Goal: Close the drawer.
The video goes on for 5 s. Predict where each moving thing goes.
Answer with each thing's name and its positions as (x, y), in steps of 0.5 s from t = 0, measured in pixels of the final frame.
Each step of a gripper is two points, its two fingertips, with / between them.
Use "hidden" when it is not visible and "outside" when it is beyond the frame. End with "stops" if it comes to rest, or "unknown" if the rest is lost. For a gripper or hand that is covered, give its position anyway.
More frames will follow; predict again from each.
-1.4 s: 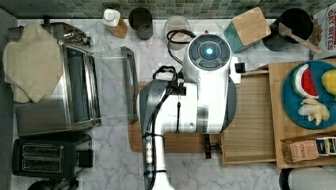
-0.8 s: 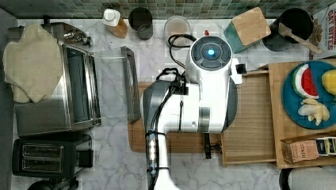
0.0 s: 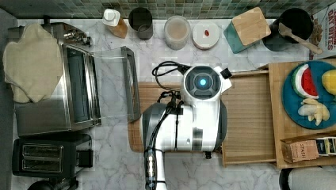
wooden drawer with black handle: (246, 119) (246, 119) (246, 119) (246, 119) (246, 119) (256, 118) (271, 117) (287, 116) (297, 115) stops
gripper: (197, 101)/(192, 100) (191, 103)/(186, 102) (189, 104)/(185, 103) (191, 119)/(187, 119) (196, 120)/(193, 120) (206, 118)/(202, 119) (218, 115)/(213, 115) (250, 114)/(246, 114) (255, 113)/(251, 113) stops

